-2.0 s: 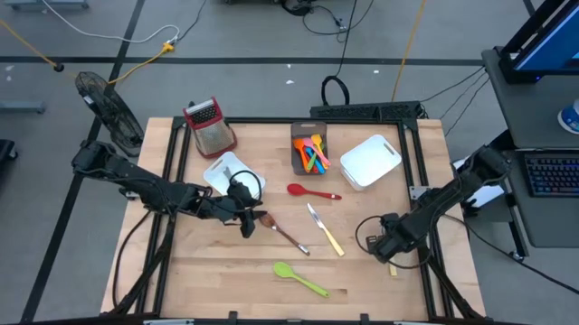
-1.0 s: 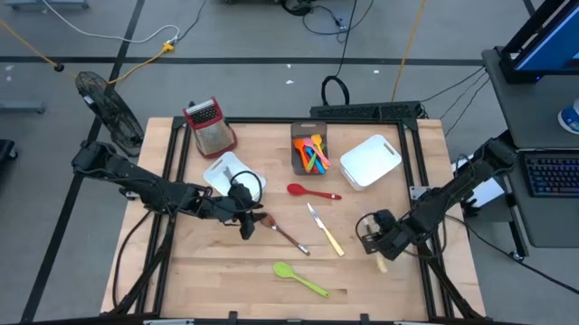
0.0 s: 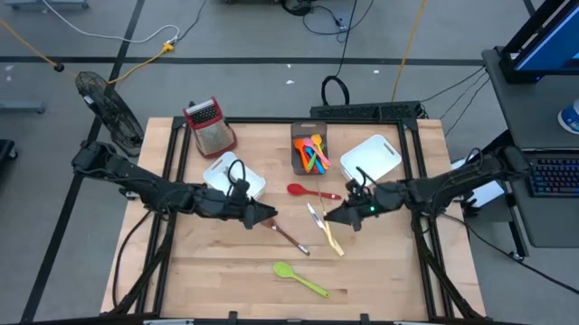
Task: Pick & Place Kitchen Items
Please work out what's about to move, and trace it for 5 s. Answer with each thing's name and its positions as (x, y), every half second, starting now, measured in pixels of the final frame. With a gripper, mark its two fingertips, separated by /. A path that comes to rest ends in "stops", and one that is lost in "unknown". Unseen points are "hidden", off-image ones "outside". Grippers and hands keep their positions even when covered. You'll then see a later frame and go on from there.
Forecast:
knife with pale yellow handle: (325, 215) (324, 201) (322, 191) (323, 191) (318, 189) (312, 186) (311, 185) (309, 187) (292, 180) (271, 181) (249, 184)
robot's left gripper: (276, 209)/(278, 213) (286, 200)/(287, 200) (312, 200)/(313, 200) (316, 200)/(318, 200) (316, 200)/(320, 199) (317, 203)/(321, 202) (319, 201)/(321, 201) (317, 204)/(318, 204) (305, 203)/(307, 202) (265, 199)/(268, 197) (250, 212)/(253, 210)
robot's right gripper: (324, 219)/(324, 218) (323, 203)/(322, 203) (322, 192)/(321, 191) (323, 192)/(322, 191) (317, 189)/(316, 189) (310, 185)/(310, 185) (309, 184)/(309, 184) (309, 187)/(308, 186) (313, 188)/(312, 187) (316, 188)/(314, 187) (320, 189)/(318, 187)

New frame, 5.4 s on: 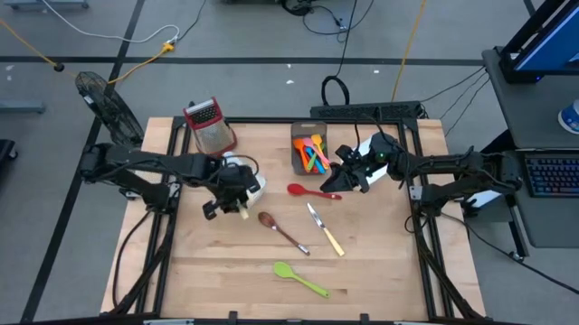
robot's left gripper: (243, 210)/(246, 208) (239, 209)/(243, 207) (238, 204)/(241, 203) (236, 199)/(244, 195) (241, 191)/(250, 188) (247, 205)/(256, 204) (262, 208)/(269, 210) (254, 197)/(259, 204) (242, 197)/(246, 205) (237, 203)/(238, 211) (236, 204)/(236, 211)
robot's right gripper: (323, 190)/(321, 189) (325, 190)/(322, 188) (325, 190)/(322, 188) (325, 189)/(322, 188) (325, 190)/(322, 188) (325, 191)/(322, 189) (327, 199)/(323, 196) (321, 211)/(317, 208) (311, 220)/(309, 215) (325, 227)/(326, 220) (332, 244)/(335, 234)

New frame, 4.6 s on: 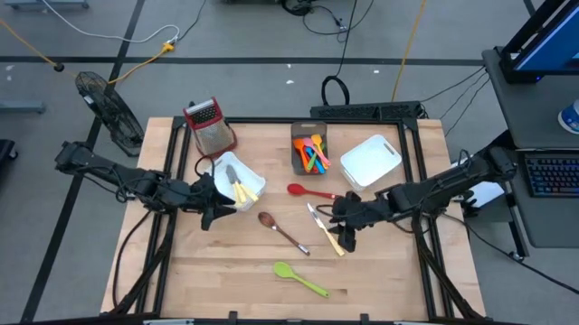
knife with pale yellow handle: (326, 229) (326, 229) (325, 229) (324, 229) (324, 229) (324, 227) (322, 220) (302, 221) (286, 206) (282, 192) (282, 182)
robot's left gripper: (236, 203)/(237, 211) (236, 204)/(236, 211) (235, 204)/(236, 211) (235, 204)/(236, 211) (235, 201)/(237, 209) (236, 201)/(237, 208) (239, 199)/(239, 207) (240, 188)/(242, 195) (250, 188)/(253, 193) (265, 194)/(266, 196) (273, 189)/(274, 190)
robot's right gripper: (328, 231)/(329, 223) (332, 245)/(336, 236) (330, 243)/(334, 237) (330, 243)/(335, 236) (343, 233)/(347, 229) (344, 232)/(346, 230) (326, 230)/(328, 228) (303, 229)/(304, 228) (291, 219)/(291, 218) (287, 202)/(287, 201) (288, 192)/(288, 191)

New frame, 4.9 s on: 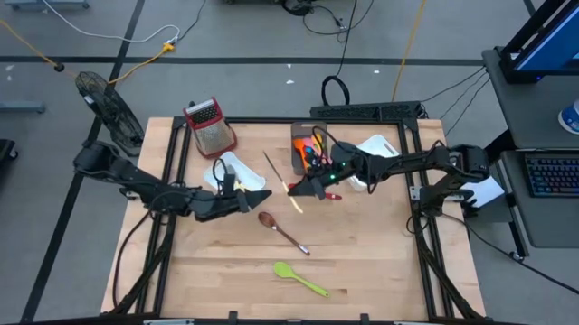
knife with pale yellow handle: (282, 182) (282, 180) (282, 177) (282, 175) (281, 176) (280, 177) (277, 180) (262, 186) (240, 192) (232, 192) (233, 187)
robot's left gripper: (270, 191)/(272, 192) (284, 182)/(286, 183) (285, 185)/(287, 184) (289, 178)/(291, 177) (290, 174)/(293, 172) (291, 175)/(292, 174) (291, 180)/(291, 180) (272, 182)/(272, 182) (246, 196)/(246, 196) (242, 200)/(242, 199) (247, 198)/(247, 197)
robot's right gripper: (288, 193)/(288, 192) (288, 189)/(288, 189) (288, 189)/(288, 188) (287, 187)/(287, 187) (286, 186)/(286, 185) (285, 186)/(285, 185) (287, 193)/(287, 193) (295, 209)/(295, 208) (296, 210)/(296, 209) (299, 213)/(299, 213) (302, 216)/(302, 216)

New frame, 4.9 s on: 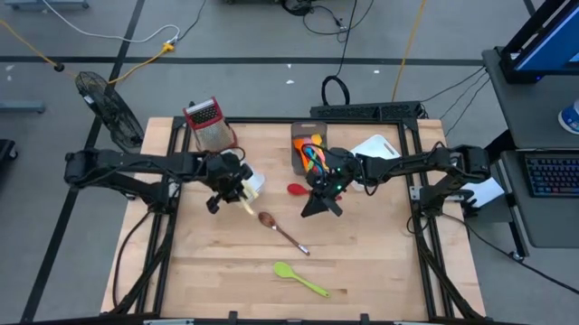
robot's left gripper: (247, 199)/(247, 199) (247, 195)/(247, 194) (240, 191)/(241, 189) (241, 191)/(244, 189) (239, 196)/(246, 189) (247, 188)/(254, 181) (260, 201)/(265, 201) (263, 213)/(267, 221) (251, 206)/(254, 216) (247, 204)/(249, 215) (247, 207)/(249, 217)
robot's right gripper: (302, 216)/(302, 216) (303, 216)/(303, 215) (303, 216)/(303, 216) (303, 215)/(303, 215) (303, 215)/(303, 215) (306, 218)/(306, 218) (309, 220)/(308, 220) (305, 212)/(304, 211) (315, 200)/(315, 195) (320, 198)/(320, 188) (325, 204)/(325, 192)

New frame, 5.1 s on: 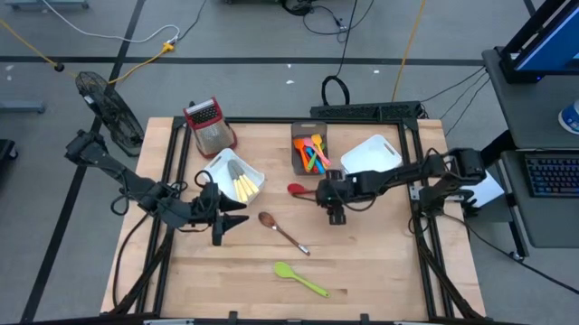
red spoon: (313, 192) (313, 192) (313, 192) (313, 193) (317, 201) (327, 217) (324, 211) (334, 193) (351, 172) (358, 164) (362, 161)
robot's left gripper: (247, 207)/(249, 217) (247, 207)/(249, 218) (247, 211)/(249, 222) (247, 211)/(249, 222) (247, 211)/(249, 222) (247, 211)/(248, 222) (247, 210)/(248, 222) (241, 196)/(244, 208) (225, 185)/(224, 198) (224, 180)/(223, 193) (225, 173)/(225, 186)
robot's right gripper: (324, 207)/(323, 195) (319, 206)/(320, 195) (318, 201)/(321, 190) (320, 205)/(322, 194) (330, 209)/(330, 206) (337, 219)/(337, 218) (328, 218)/(328, 217) (335, 200)/(335, 200) (351, 173)/(352, 174) (357, 169)/(358, 170) (354, 165)/(355, 166)

